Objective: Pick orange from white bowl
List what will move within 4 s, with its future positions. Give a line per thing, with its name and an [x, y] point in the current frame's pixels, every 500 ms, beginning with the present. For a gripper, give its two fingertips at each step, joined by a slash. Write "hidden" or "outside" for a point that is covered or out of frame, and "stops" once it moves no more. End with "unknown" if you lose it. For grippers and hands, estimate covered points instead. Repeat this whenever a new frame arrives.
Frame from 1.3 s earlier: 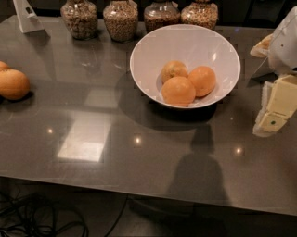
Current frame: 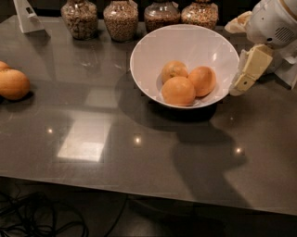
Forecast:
orange: [202, 81] [202, 81] [202, 81] [202, 81] [202, 81] [202, 81] [201, 81] [203, 80] [209, 72]
robot gripper: [233, 93]/[226, 29] [223, 86]/[216, 27] [211, 84]/[206, 40] [205, 85]/[200, 59] [204, 94]/[197, 66] [201, 98]/[195, 68] [199, 96]/[194, 69] [201, 95]/[196, 68] [209, 87]/[201, 59]

